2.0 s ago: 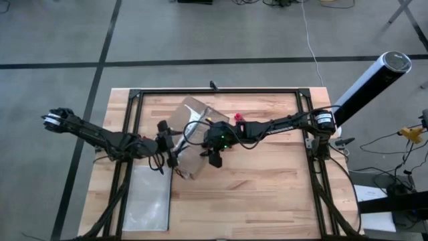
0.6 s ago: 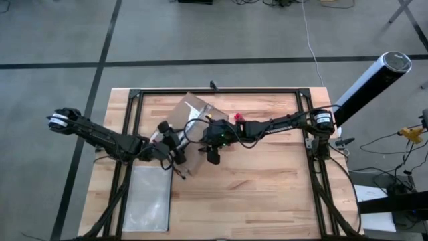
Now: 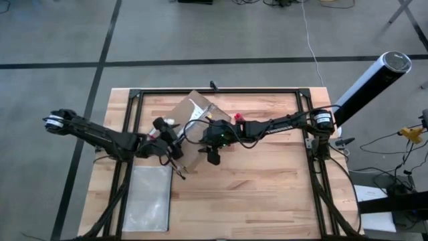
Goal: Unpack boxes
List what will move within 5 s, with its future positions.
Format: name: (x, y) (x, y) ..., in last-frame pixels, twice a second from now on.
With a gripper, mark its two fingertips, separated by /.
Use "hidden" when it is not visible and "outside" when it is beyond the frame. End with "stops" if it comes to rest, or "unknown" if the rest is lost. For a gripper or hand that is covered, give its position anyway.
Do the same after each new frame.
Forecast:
robot's left gripper: (180, 125)/(186, 135) (173, 125)/(179, 134) (170, 127)/(177, 136) (174, 126)/(181, 135) (175, 126)/(182, 134) (176, 128)/(183, 136) (179, 126)/(186, 134) (181, 124)/(188, 132) (183, 125)/(190, 133) (181, 125)/(187, 133) (185, 125)/(190, 133)
robot's right gripper: (199, 151)/(199, 144) (202, 131)/(203, 124) (214, 114)/(216, 108) (213, 122)/(216, 115) (210, 126)/(211, 119) (216, 123)/(217, 115) (218, 127)/(219, 119) (220, 129)/(221, 123) (220, 130)/(221, 124) (216, 132)/(217, 126) (215, 131)/(216, 125)

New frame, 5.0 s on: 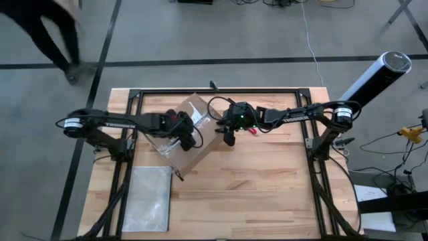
robot's left gripper: (185, 125)/(190, 133) (179, 121)/(184, 127) (181, 122)/(181, 123) (180, 114)/(180, 114) (177, 106)/(177, 106) (178, 105)/(178, 105) (182, 110)/(182, 110) (183, 118)/(183, 118) (185, 119)/(189, 125) stops
robot's right gripper: (215, 131)/(216, 125) (215, 131)/(216, 126) (215, 131)/(216, 126) (215, 131)/(217, 126) (216, 132)/(217, 127) (215, 136)/(216, 131) (208, 126)/(209, 118) (210, 124)/(210, 116) (209, 126)/(210, 119) (209, 131)/(210, 124) (208, 132)/(209, 125)

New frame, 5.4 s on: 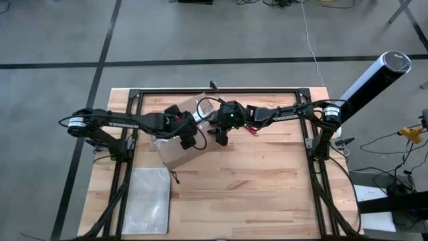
brown cardboard box: (189, 131) (189, 131) (189, 131) (194, 136) (203, 143) (211, 151) (213, 151) (215, 152) stops
translucent zipper pouch: (148, 199) (148, 200) (148, 201) (150, 206) (154, 210) stops
robot's left gripper: (185, 120)/(190, 128) (180, 112)/(185, 120) (179, 114)/(180, 114) (182, 119)/(182, 119) (192, 122)/(192, 122) (197, 129)/(197, 129) (195, 129)/(195, 129) (196, 131)/(196, 131) (194, 127)/(196, 131) (191, 120)/(195, 130) (188, 108)/(192, 118)
robot's right gripper: (208, 132)/(209, 125) (208, 133)/(209, 126) (208, 133)/(209, 126) (210, 137)/(210, 130) (214, 133)/(215, 126) (215, 128)/(216, 121) (213, 126)/(214, 118) (209, 121)/(210, 113) stops

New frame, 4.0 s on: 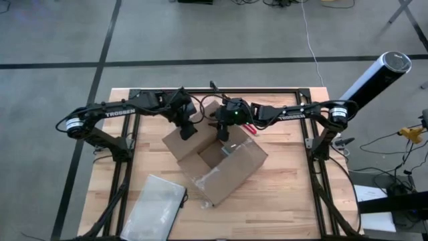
robot's left gripper: (194, 127)/(196, 131) (191, 120)/(195, 130) (188, 108)/(192, 118) (195, 121)/(198, 132) (193, 123)/(197, 133) (194, 128)/(198, 139) (196, 131)/(200, 142) (196, 136)/(200, 146) (198, 136)/(200, 139) (198, 134)/(198, 135) (198, 133)/(198, 133)
robot's right gripper: (209, 123)/(210, 115) (210, 123)/(211, 116) (210, 124)/(212, 116) (211, 123)/(212, 116) (211, 123)/(212, 116) (211, 123)/(212, 116) (211, 123)/(212, 116) (211, 123)/(212, 116) (210, 132)/(210, 124) (216, 142)/(214, 135) (223, 149)/(221, 143)

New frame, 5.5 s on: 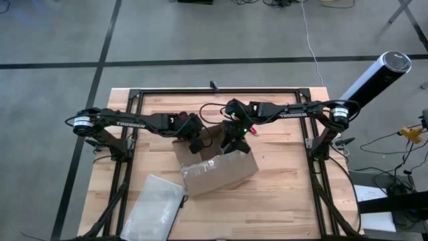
brown cardboard box: (214, 155) (217, 151) (220, 147) (219, 146) (217, 142) (217, 138) (217, 135) (218, 133) (219, 133) stops
robot's left gripper: (198, 131)/(198, 131) (195, 123)/(195, 123) (195, 123)/(195, 123) (195, 123)/(195, 123) (194, 124)/(194, 124) (195, 124)/(195, 124) (195, 118)/(196, 120) (194, 116)/(196, 121) (201, 121)/(202, 126) (204, 125)/(204, 130) (203, 137)/(203, 141)
robot's right gripper: (225, 156)/(222, 151) (230, 172)/(225, 167) (231, 174)/(227, 167) (229, 166)/(226, 158) (229, 164)/(227, 158) (229, 161)/(229, 161) (229, 160)/(229, 160) (229, 158)/(229, 158) (229, 158)/(229, 158) (229, 158)/(229, 157) (228, 161)/(226, 157)

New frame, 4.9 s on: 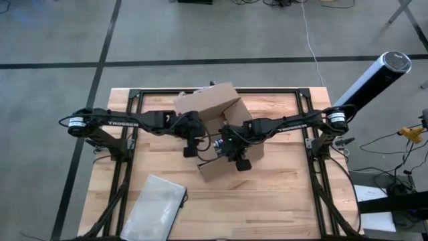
robot's left gripper: (204, 135)/(204, 140) (201, 136)/(201, 141) (196, 132)/(197, 137) (190, 133)/(190, 138) (191, 134)/(192, 139) (192, 134)/(192, 139) (193, 135)/(193, 140) (194, 135)/(194, 140) (209, 127)/(208, 133) (221, 120)/(220, 126) (226, 119)/(224, 124)
robot's right gripper: (229, 161)/(227, 157) (225, 158)/(223, 152) (224, 141)/(223, 135) (223, 132)/(224, 125) (224, 128)/(226, 119) (225, 132)/(224, 125) (228, 130)/(227, 125) (234, 123)/(234, 119) (240, 110)/(241, 106) (243, 114)/(244, 111) (248, 109)/(249, 106)

